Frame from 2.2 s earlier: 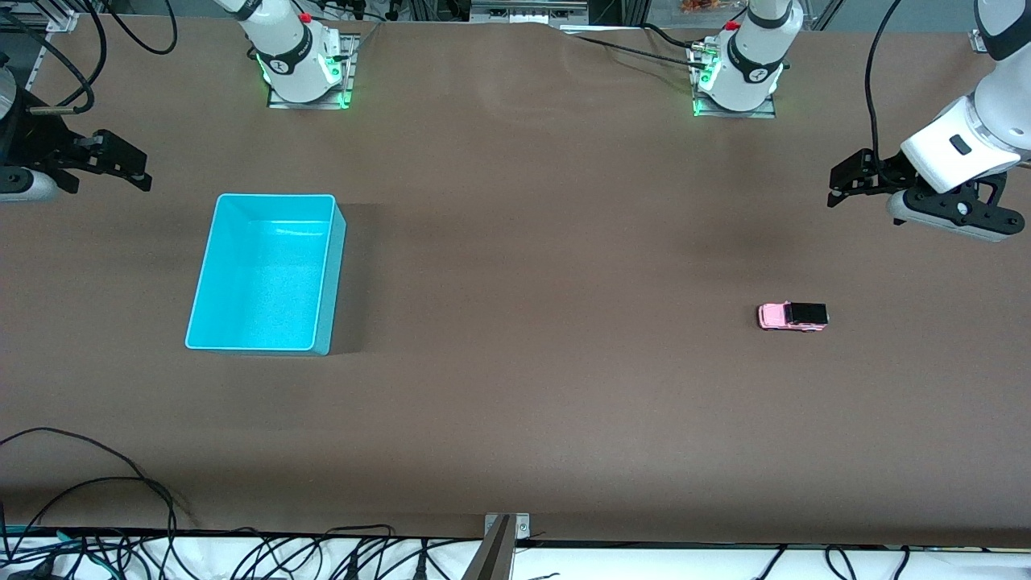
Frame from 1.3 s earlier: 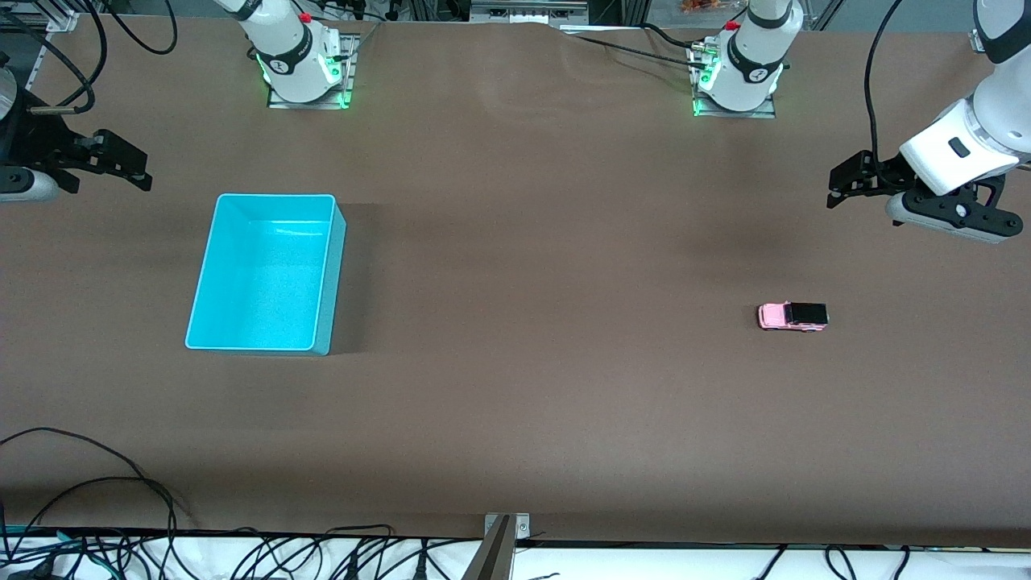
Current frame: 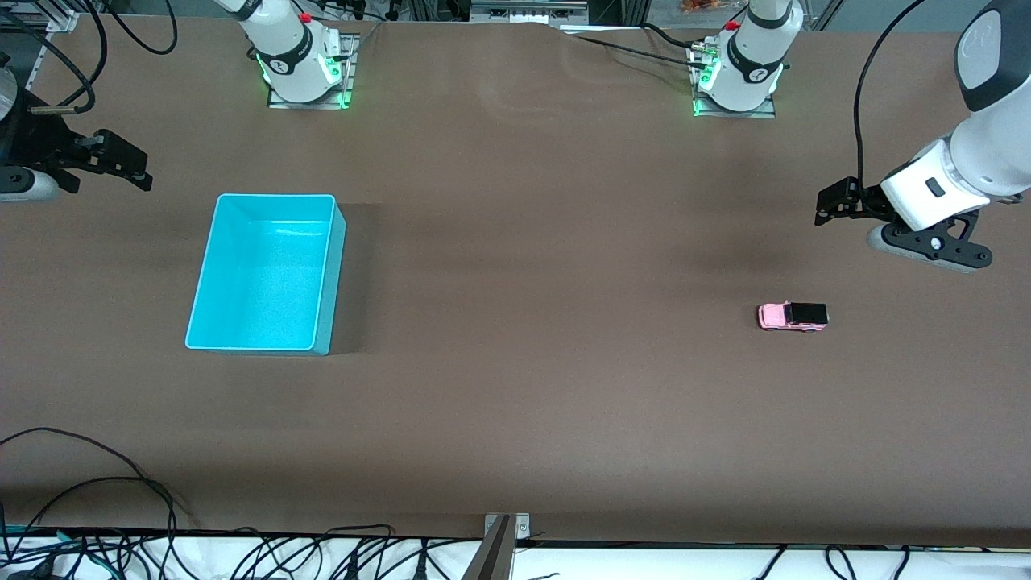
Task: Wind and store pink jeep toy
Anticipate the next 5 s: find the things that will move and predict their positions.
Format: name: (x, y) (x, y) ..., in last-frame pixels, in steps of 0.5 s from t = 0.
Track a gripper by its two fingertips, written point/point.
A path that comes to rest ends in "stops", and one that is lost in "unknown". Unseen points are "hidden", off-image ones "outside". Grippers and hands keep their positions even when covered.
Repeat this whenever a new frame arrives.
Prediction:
pink toy jeep: (793, 316) (793, 316) (793, 316) (793, 316) (793, 316) (793, 316) (793, 316) (793, 316) (793, 317) (795, 317) (820, 317)
robot's left gripper: (820, 218)/(877, 234) (821, 222)/(876, 241) (849, 255)/(890, 294) (841, 267)/(865, 313) (816, 276)/(836, 319) (801, 284)/(815, 325) (805, 294)/(816, 334) (799, 294)/(809, 335) (794, 307)/(798, 328) (795, 307)/(800, 328) (823, 306)/(828, 328)

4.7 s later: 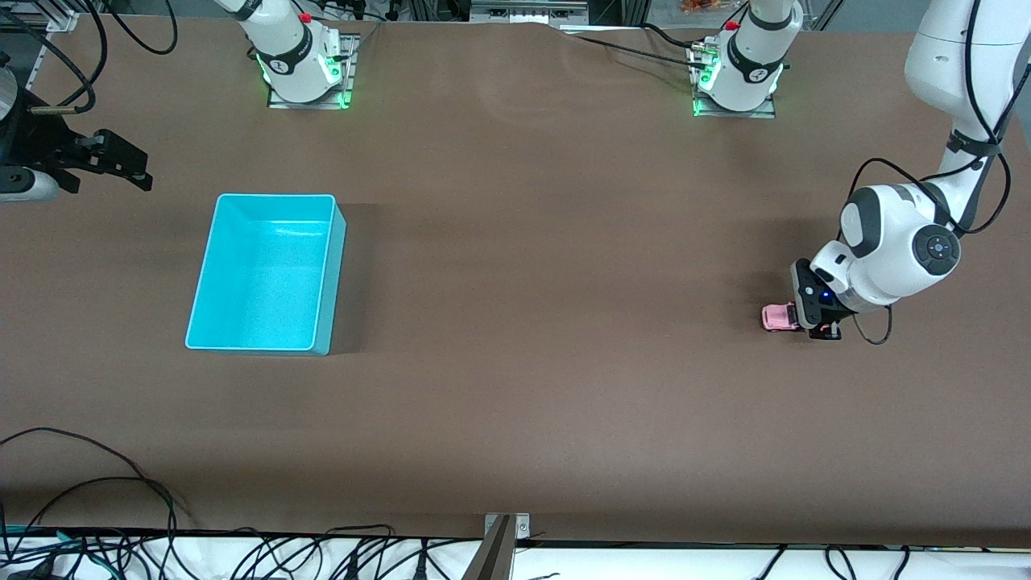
pink toy jeep: (797, 317) (836, 316) (875, 315) (889, 313) (864, 311) (840, 309) (782, 307) (655, 304) (498, 300) (392, 295) (366, 293)
robot's left gripper: (797, 307)/(801, 328) (849, 305)/(854, 327) (886, 304)/(891, 325) (911, 303)/(917, 324) (908, 299)/(914, 323) (930, 285)/(934, 327) (954, 279)/(965, 326) (892, 267)/(908, 316) (816, 263)/(838, 310) (749, 259)/(783, 300) (765, 267)/(806, 307)

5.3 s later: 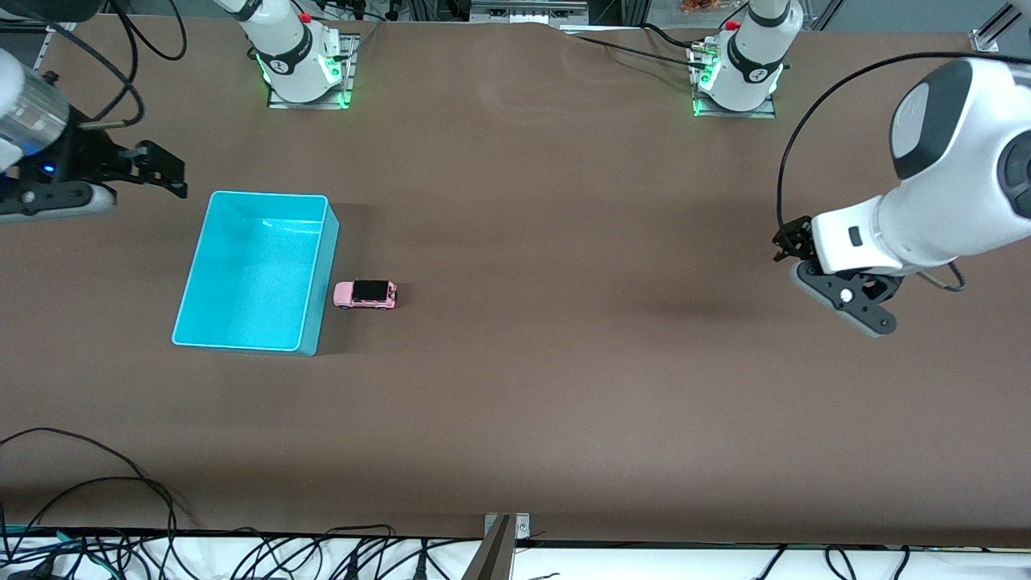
pink toy jeep: (366, 293) (366, 293) (366, 293) (366, 293) (366, 293) (366, 293) (370, 294) (316, 275) (276, 258) (244, 243) (261, 234)
robot's left gripper: (782, 255)/(832, 290) (838, 223)/(899, 246) (841, 190)/(904, 207) (846, 188)/(910, 204) (873, 190)/(940, 202) (879, 198)/(946, 209) stops
robot's right gripper: (117, 199)/(182, 192) (204, 237)/(259, 206) (286, 288)/(307, 240) (341, 314)/(348, 268) (358, 314)/(362, 272) (367, 305)/(369, 276) (375, 308)/(376, 285) (321, 290)/(323, 263) (230, 259)/(229, 231) (244, 257)/(243, 232) (264, 245)/(263, 223)

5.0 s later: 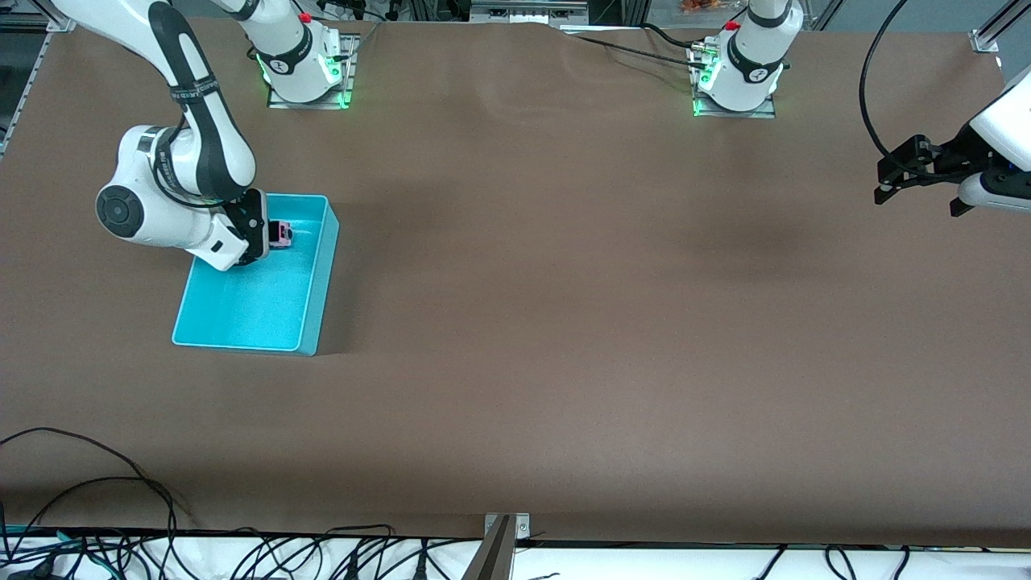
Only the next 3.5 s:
robot's right gripper: (264, 245)/(263, 223) (270, 249)/(270, 218) (256, 274)/(256, 230) (184, 285)/(210, 235) (131, 270)/(188, 243) (90, 249)/(155, 244) (62, 186)/(130, 184) (74, 186)/(142, 182)

